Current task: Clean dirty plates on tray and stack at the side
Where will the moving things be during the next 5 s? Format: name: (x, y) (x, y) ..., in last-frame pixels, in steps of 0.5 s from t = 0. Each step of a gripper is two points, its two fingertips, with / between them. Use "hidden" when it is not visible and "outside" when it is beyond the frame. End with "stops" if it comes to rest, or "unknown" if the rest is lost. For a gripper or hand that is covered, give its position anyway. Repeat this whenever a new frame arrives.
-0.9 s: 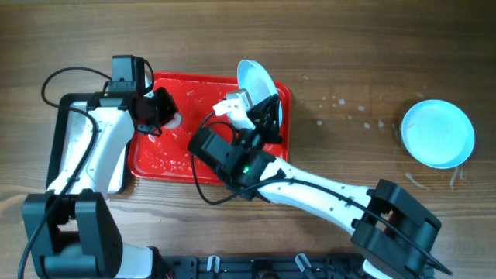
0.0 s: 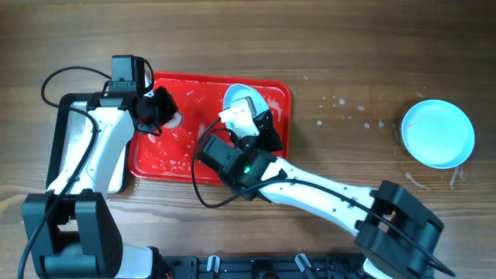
light blue plate: (248, 111) (365, 86) (451, 115) (442, 131) stops
green soapy sponge: (167, 117) (167, 117) (167, 117) (168, 117) (168, 115) (137, 124) (103, 136) (98, 143) stops
robot's left gripper: (171, 111)/(172, 111) (171, 112)/(171, 111) (171, 111)/(171, 111) (171, 111)/(171, 111) (171, 109)/(171, 109) (122, 114)/(122, 113) (82, 141)/(109, 111) (73, 119)/(101, 88) stops
robot's right gripper: (269, 112)/(269, 112) (411, 100)/(411, 100) (485, 152)/(485, 152) (462, 161)/(462, 161) (455, 112)/(471, 146) (404, 89)/(434, 104) (385, 98)/(415, 111) (407, 102)/(455, 107) (419, 120)/(481, 118) (372, 124)/(426, 108) (343, 145)/(386, 135)

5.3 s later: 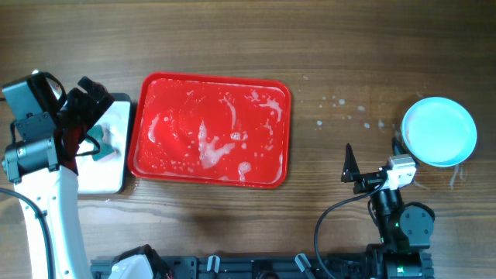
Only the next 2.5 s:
robot's left gripper: (74, 119)/(102, 88) (74, 119)/(102, 88) (70, 121)/(107, 97) (123, 136)/(166, 139) (130, 147)/(171, 149) (130, 147)/(171, 149)

